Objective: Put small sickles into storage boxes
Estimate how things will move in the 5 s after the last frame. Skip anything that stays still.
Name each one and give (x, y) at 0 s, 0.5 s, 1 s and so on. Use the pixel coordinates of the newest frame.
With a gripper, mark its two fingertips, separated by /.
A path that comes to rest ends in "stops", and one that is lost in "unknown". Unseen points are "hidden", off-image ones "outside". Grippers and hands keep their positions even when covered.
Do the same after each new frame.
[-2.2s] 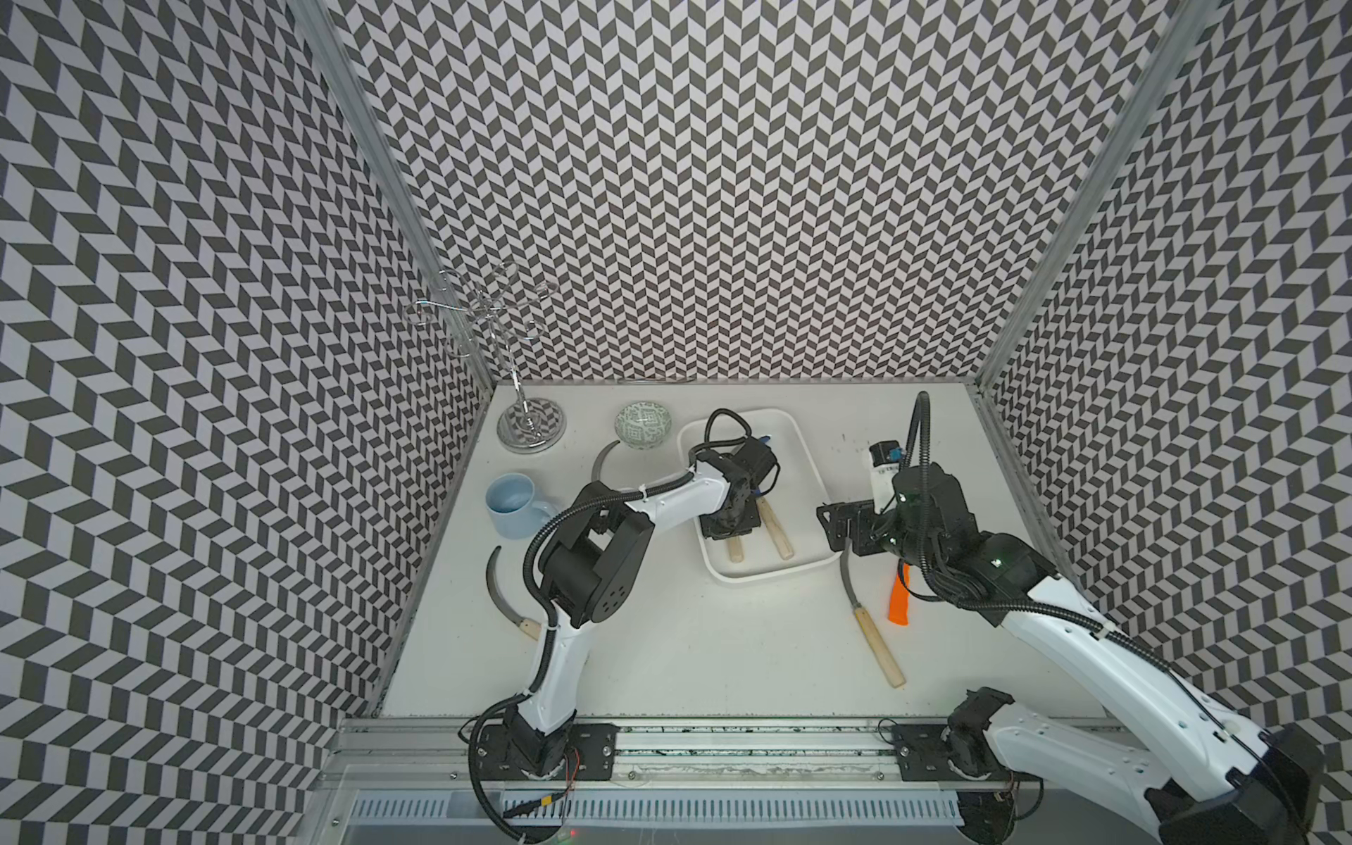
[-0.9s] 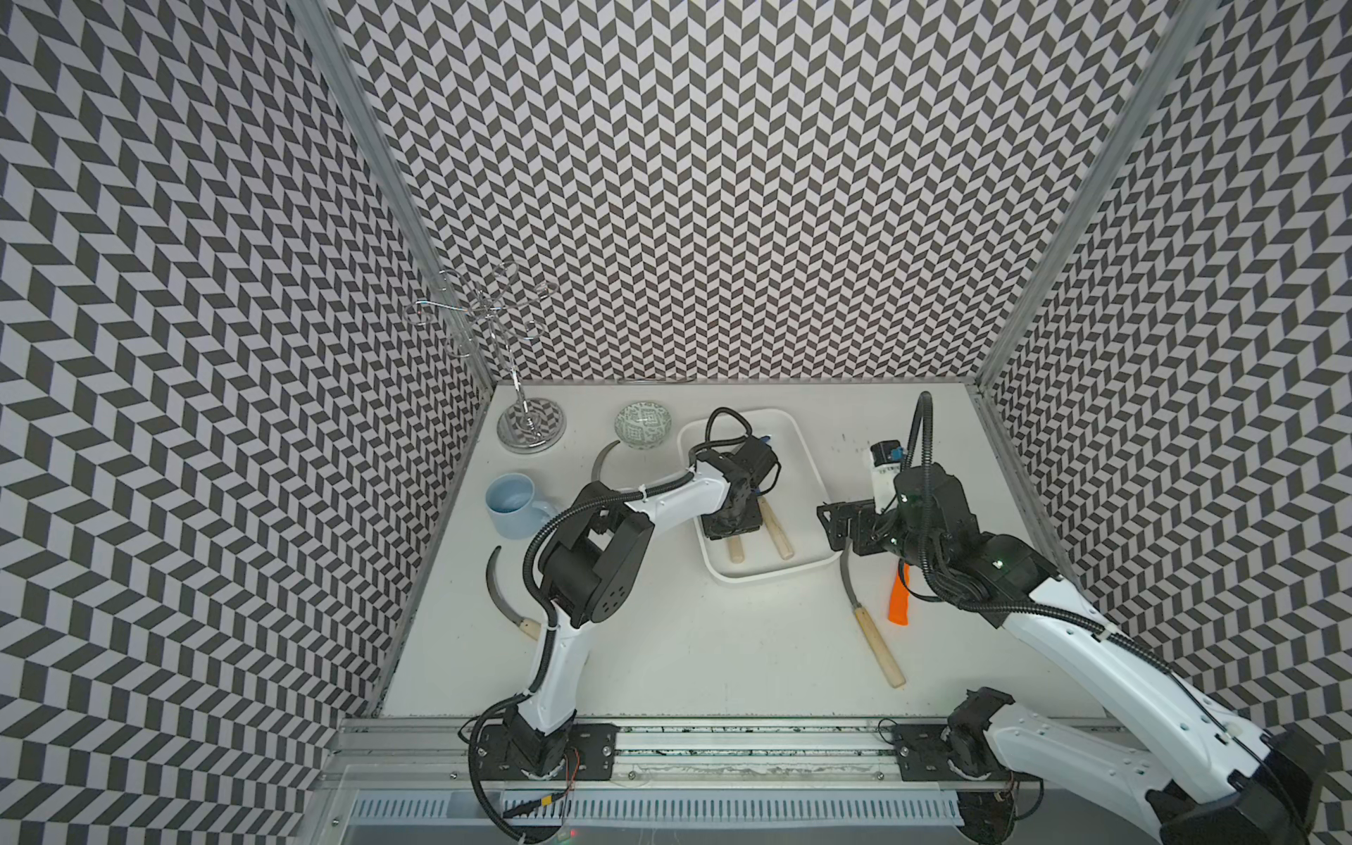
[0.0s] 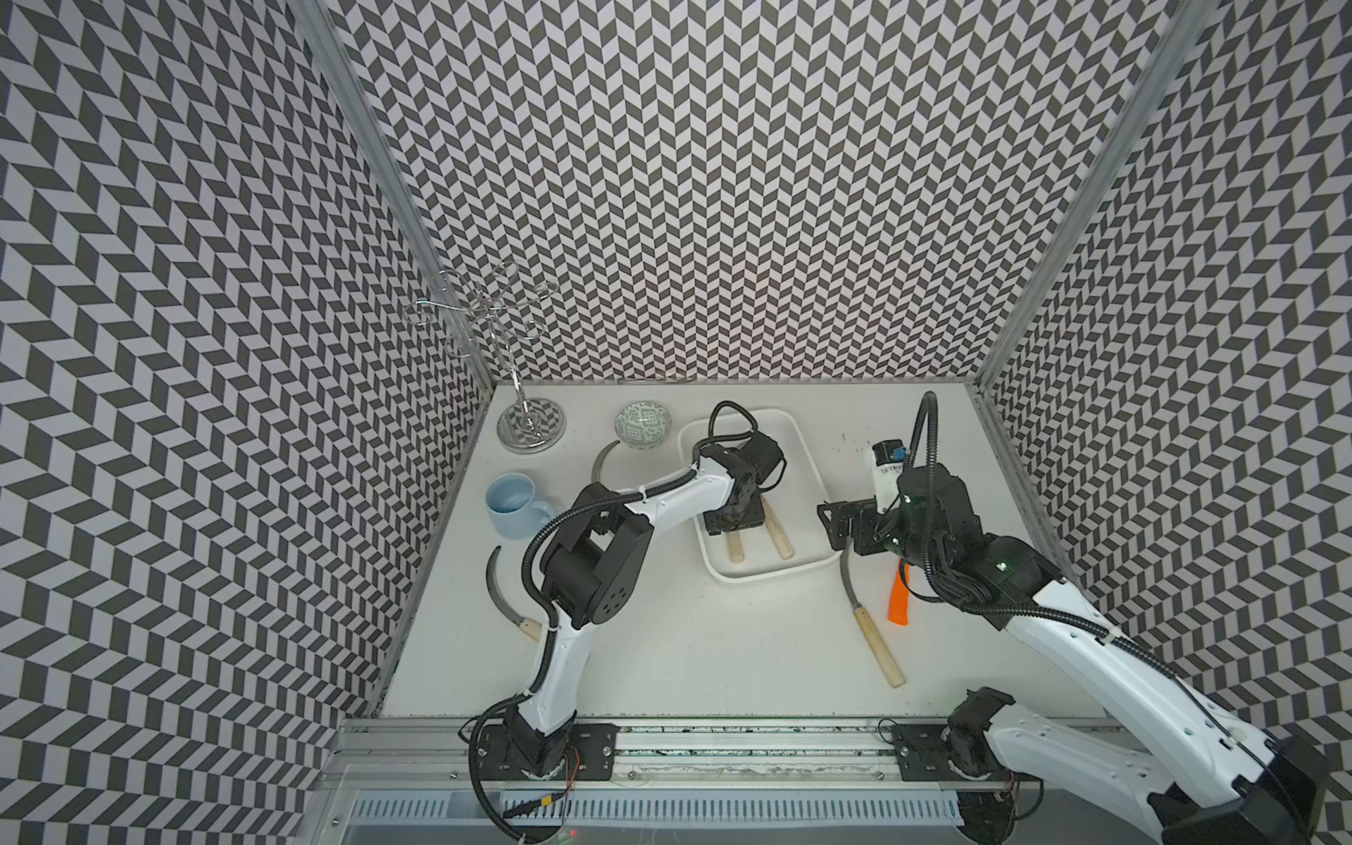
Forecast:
robot's left gripper: (721, 525)/(748, 520) (721, 513)/(752, 507) (714, 499)/(763, 487) (700, 488)/(755, 475) (672, 482)/(729, 470) (609, 481)/(665, 461) (579, 520)/(627, 495) (595, 536)/(637, 514) (599, 544)/(636, 525) (601, 539)/(632, 524) (605, 535)/(625, 526)
robot's right gripper: (819, 509)/(873, 500) (819, 509)/(873, 501) (821, 509)/(875, 501) (823, 509)/(877, 502) (823, 510)/(877, 502) (821, 510)/(875, 502) (808, 519)/(855, 506) (794, 536)/(831, 515) stops

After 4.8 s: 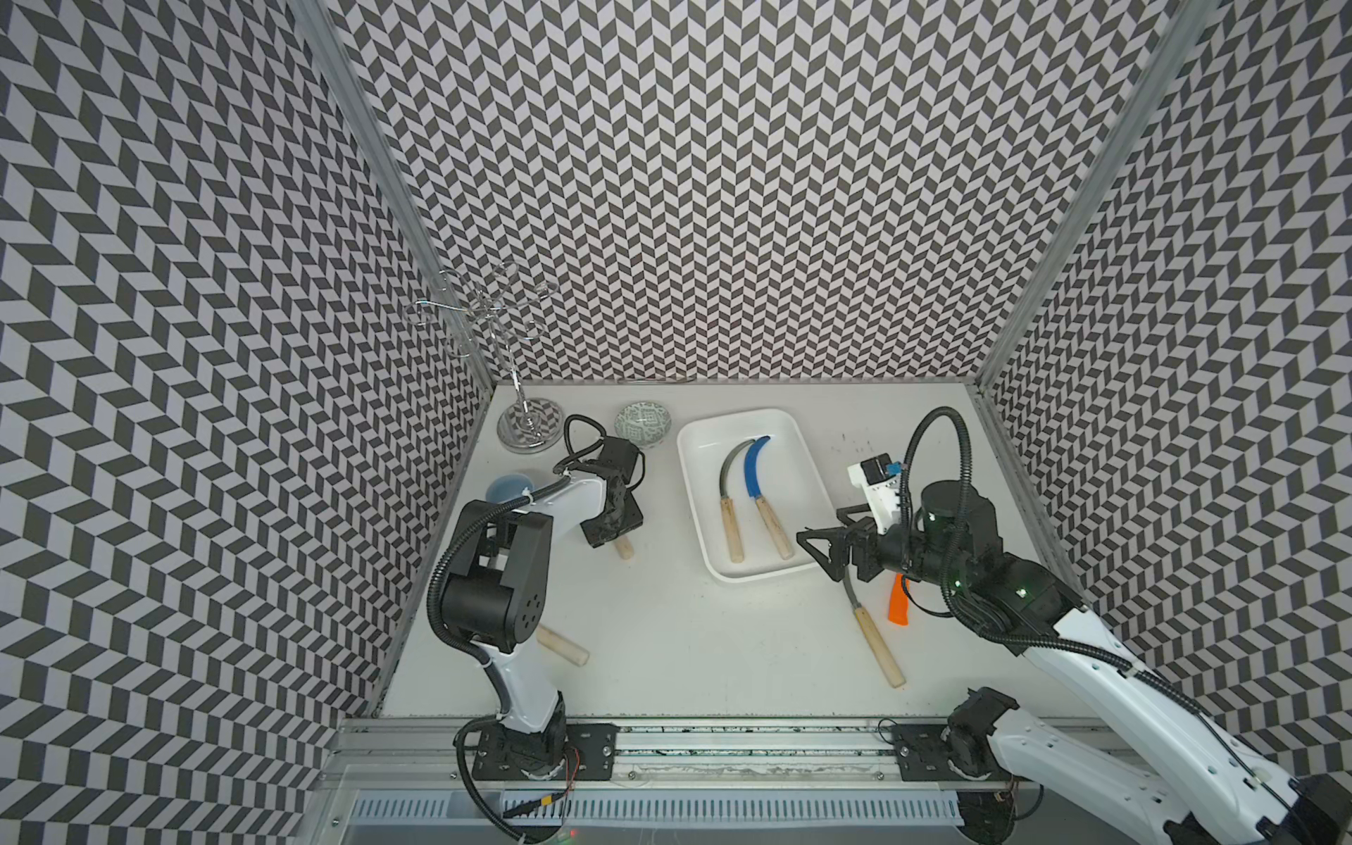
grey sickle with wooden handle: (608, 505) (608, 503) (607, 502) (606, 501) (604, 492) (602, 484) (615, 477) (653, 467) (699, 482) (719, 486) (733, 490)
robot's left gripper: (603, 537)/(628, 525) (609, 534)/(622, 527) (610, 533)/(621, 527) (605, 528)/(617, 523) (599, 518)/(611, 512) (597, 511)/(609, 505) (612, 504)/(624, 498) (650, 493)/(662, 489) (694, 508)/(707, 505) (717, 519)/(730, 516) (729, 517)/(741, 514)
robot's right gripper: (798, 537)/(835, 515) (799, 536)/(837, 514) (800, 536)/(838, 514) (800, 535)/(838, 514) (800, 535)/(839, 514) (800, 535)/(839, 514) (801, 535)/(839, 513) (803, 531)/(843, 511) (810, 523)/(855, 506) stops

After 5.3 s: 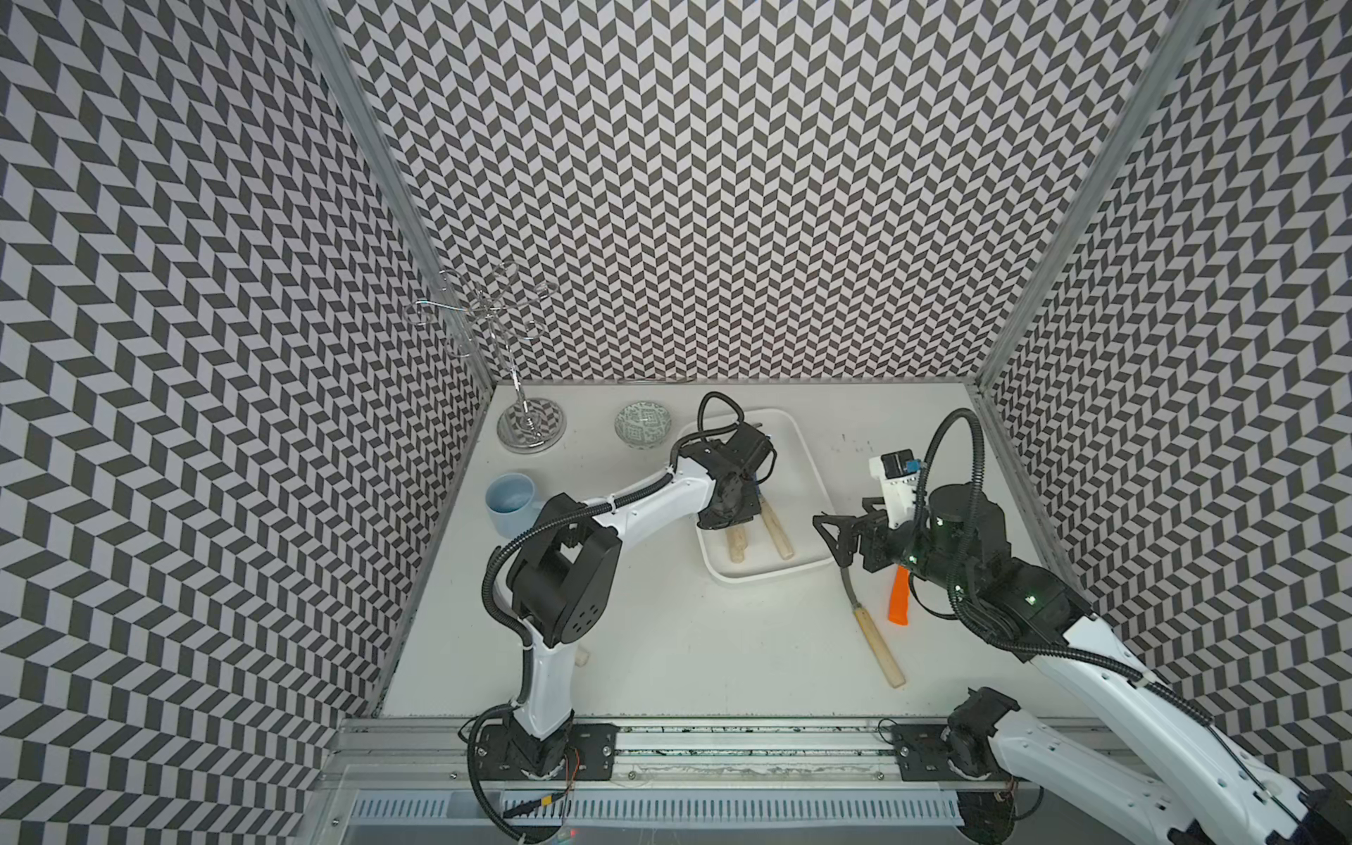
robot's left gripper: (730, 517)/(742, 514) (736, 515)/(748, 512) (739, 519)/(751, 516) (739, 522)/(752, 519) (737, 523)/(754, 518) (740, 519)/(757, 515) (740, 505)/(764, 499) (712, 491)/(765, 476) (669, 503)/(726, 491) (651, 492)/(705, 488) (663, 497)/(715, 499)
robot's right gripper: (814, 520)/(860, 504) (815, 520)/(861, 504) (815, 520)/(861, 504) (815, 519)/(862, 503) (816, 519)/(863, 503) (817, 519)/(863, 503) (817, 518)/(864, 502) (817, 519)/(865, 505) (838, 529)/(894, 530) (888, 519)/(943, 540) (888, 538)/(937, 557)

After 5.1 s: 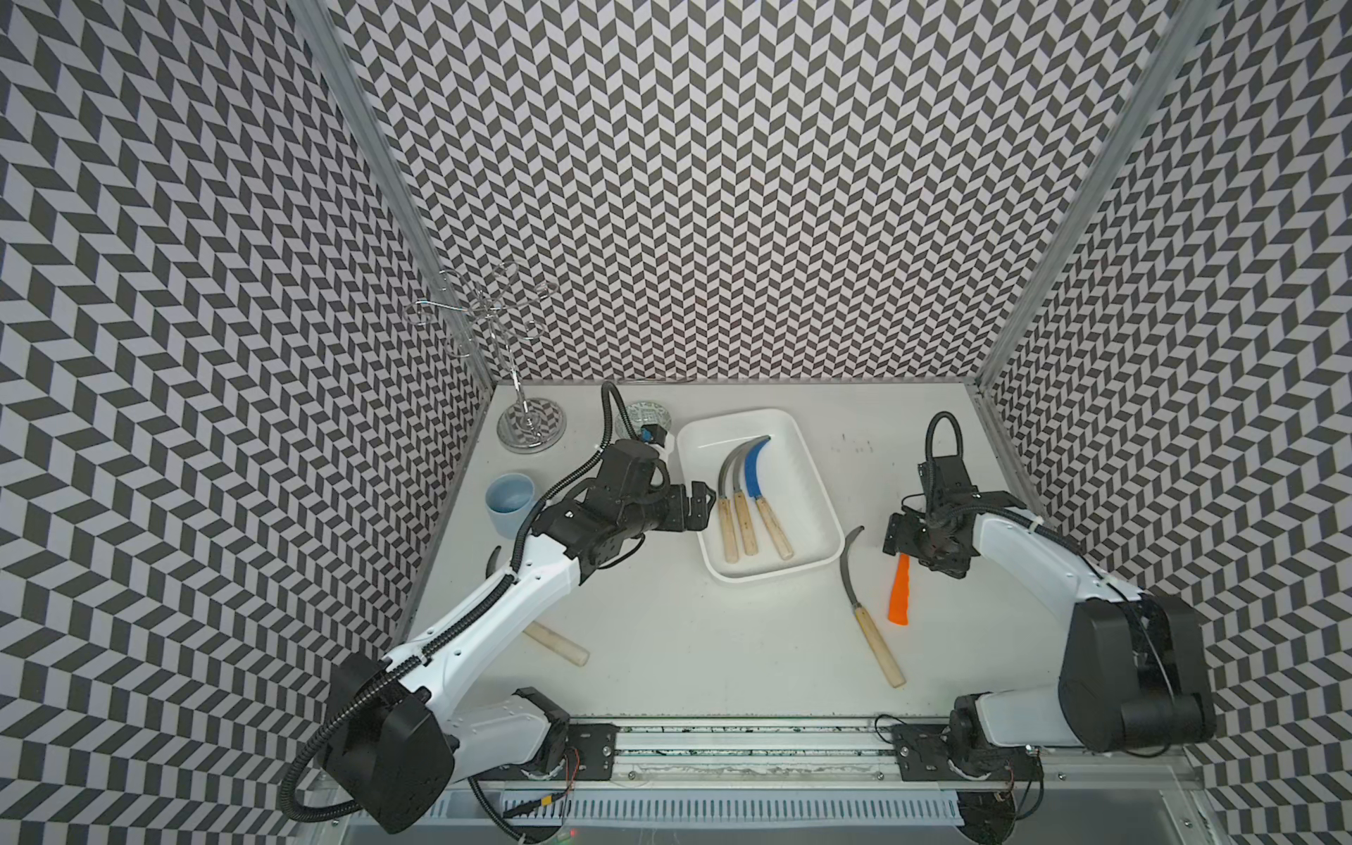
sickle with orange handle: (904, 568) (904, 568) (904, 568) (906, 570) (906, 570) (906, 570) (909, 557) (904, 532) (876, 505) (841, 493) (805, 493)
robot's right gripper: (887, 546)/(934, 563) (888, 559)/(925, 571) (889, 559)/(919, 568) (894, 561)/(914, 567) (900, 563)/(910, 566) (901, 563)/(911, 566) (904, 551)/(914, 554) (898, 526)/(908, 528) (870, 492)/(880, 493) (837, 478)/(846, 478) (794, 484)/(803, 484)

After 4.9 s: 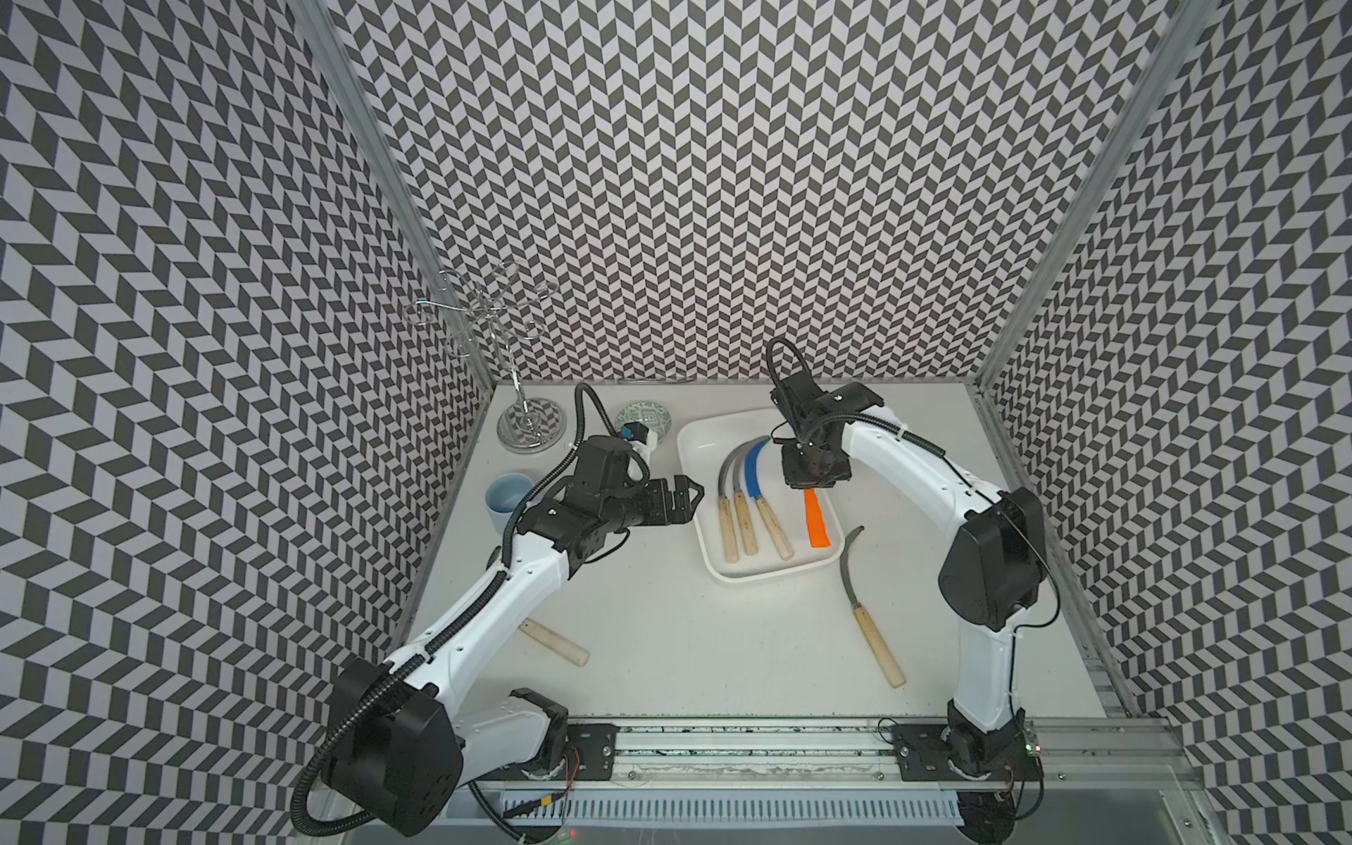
sickle with orange handle: (811, 492) (782, 498) (760, 502) (747, 506) (735, 510) (725, 511) (714, 513) (714, 518) stops
robot's left gripper: (655, 494)/(702, 491) (632, 489)/(679, 480) (624, 492)/(669, 480) stops
robot's right gripper: (802, 483)/(812, 483) (763, 488)/(772, 486) (753, 493)/(762, 492) (742, 501)/(750, 500) (724, 504)/(732, 503) (710, 507)/(719, 506) (703, 507)/(711, 507) (703, 513)/(711, 512) stops

